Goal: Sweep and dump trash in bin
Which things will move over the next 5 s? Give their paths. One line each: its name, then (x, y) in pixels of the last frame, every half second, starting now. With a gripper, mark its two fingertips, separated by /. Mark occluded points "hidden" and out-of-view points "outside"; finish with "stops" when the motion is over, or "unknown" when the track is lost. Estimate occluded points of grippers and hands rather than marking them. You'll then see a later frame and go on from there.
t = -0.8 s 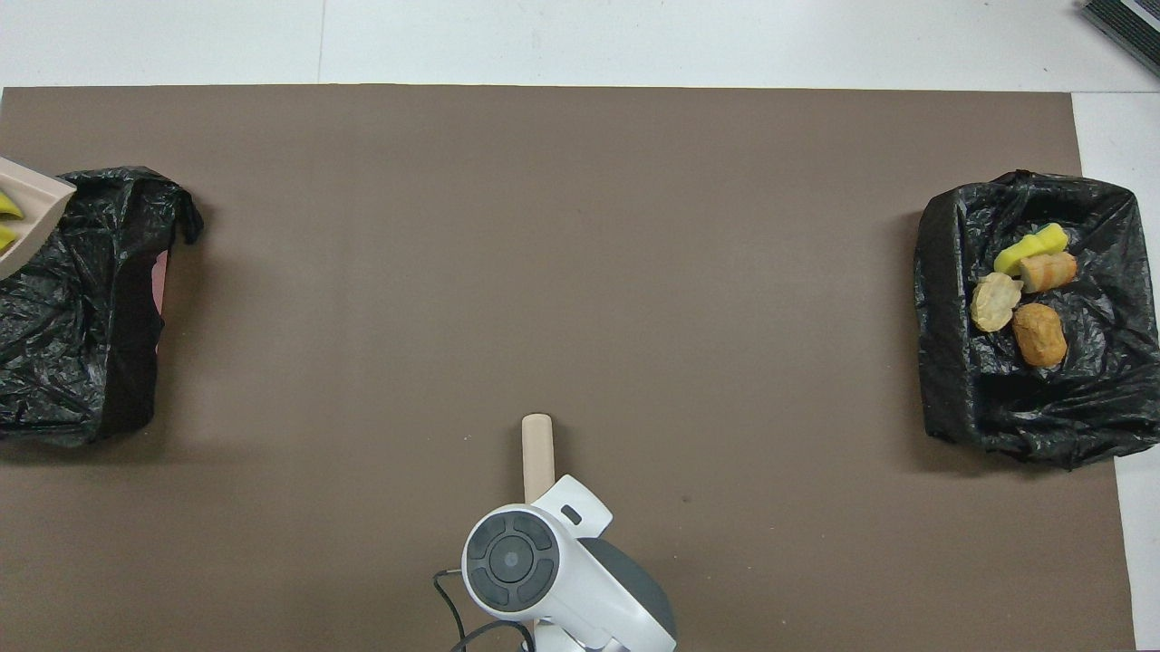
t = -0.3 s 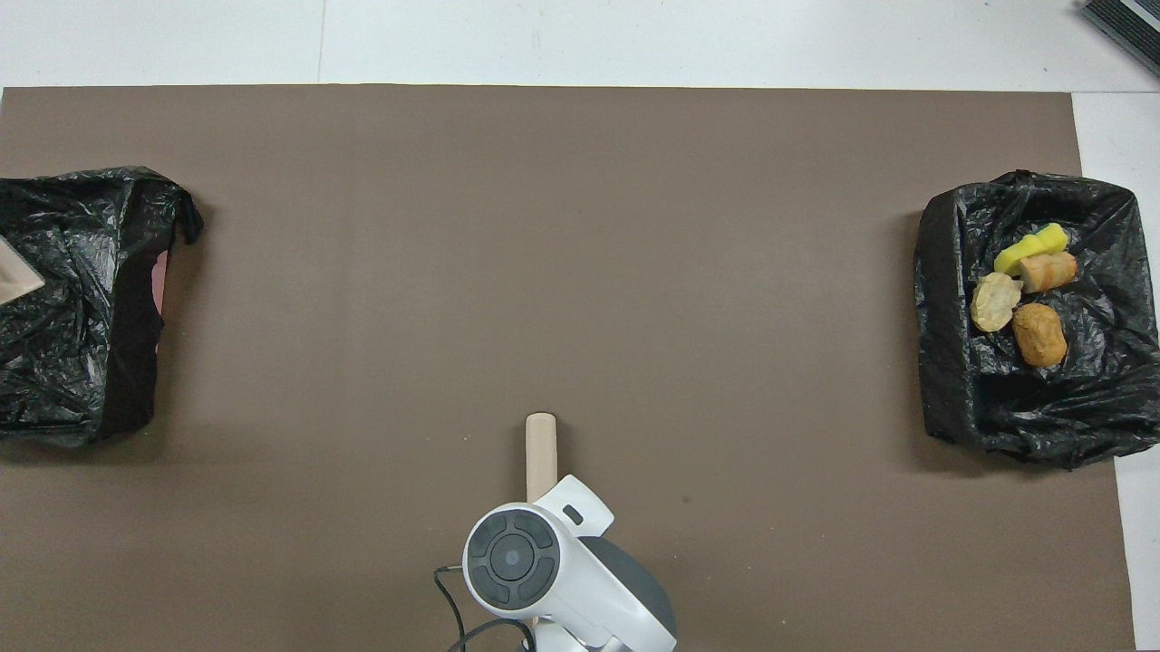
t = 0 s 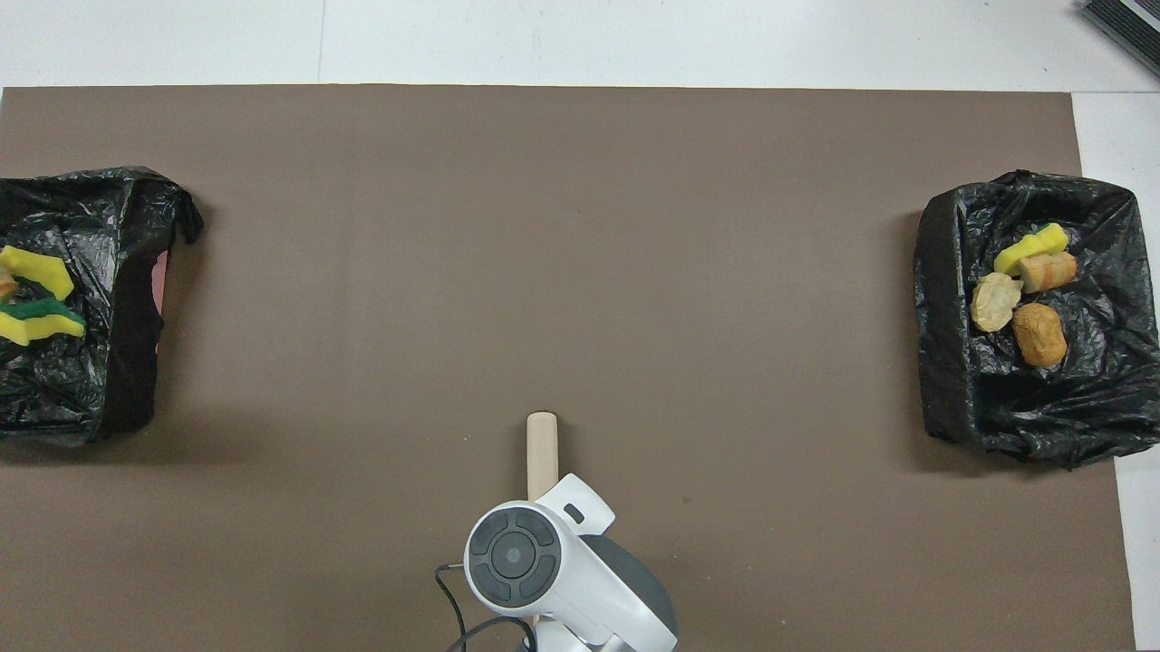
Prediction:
beige dustpan: hidden hidden hidden (54, 163) (172, 142) (381, 173) (520, 218) (564, 253) (578, 263) stops
yellow-green sponge: (40, 322) (64, 315) (59, 316) (52, 317) (51, 317) (51, 317) (51, 317) (51, 317) (51, 317) (51, 317) hidden
robot's left gripper: outside outside outside outside (103, 249)/(73, 235) (385, 263)/(357, 260) (529, 325)/(505, 322) (567, 343)/(544, 341) (581, 349)/(546, 346) (516, 293)/(447, 299) (377, 279)/(298, 285)
robot's right gripper: (555, 563)/(536, 563) (573, 556)/(511, 557) (598, 528)/(523, 532) (688, 454)/(604, 467) (823, 362)/(735, 381) (957, 334)/(867, 357) (1062, 330)/(969, 348) (1104, 331)/(1012, 344) stops

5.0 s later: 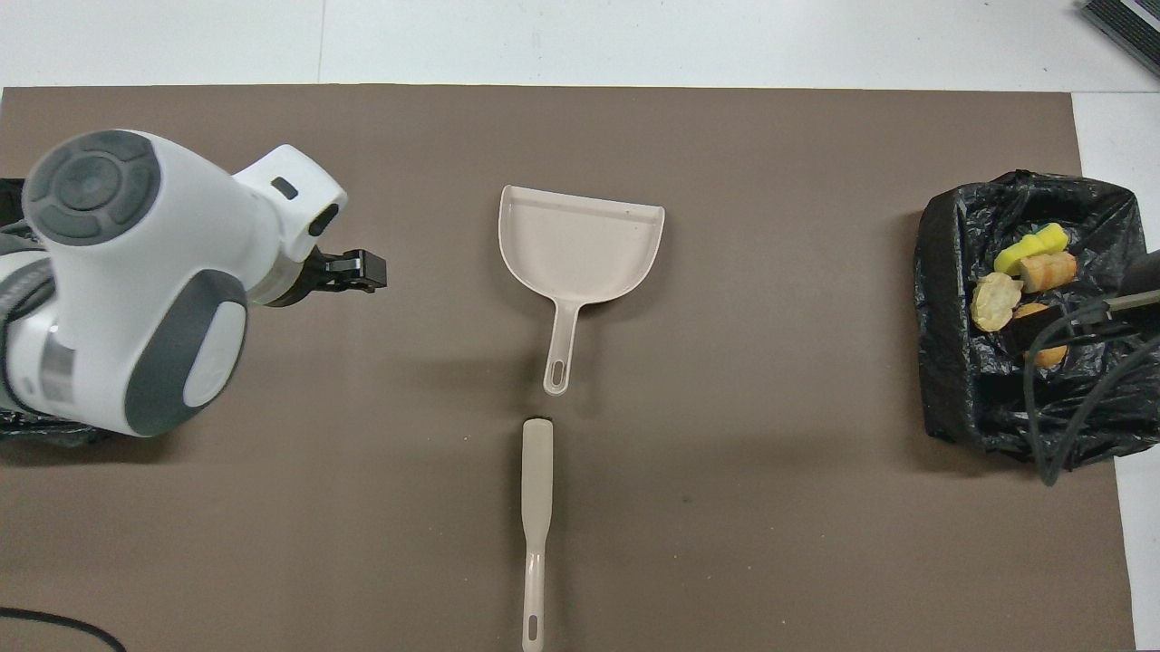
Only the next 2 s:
robot's left gripper: (365, 282)/(284, 288) (242, 309)/(147, 313) (137, 333)/(27, 338) (117, 332)/(8, 339) (110, 329)/outside

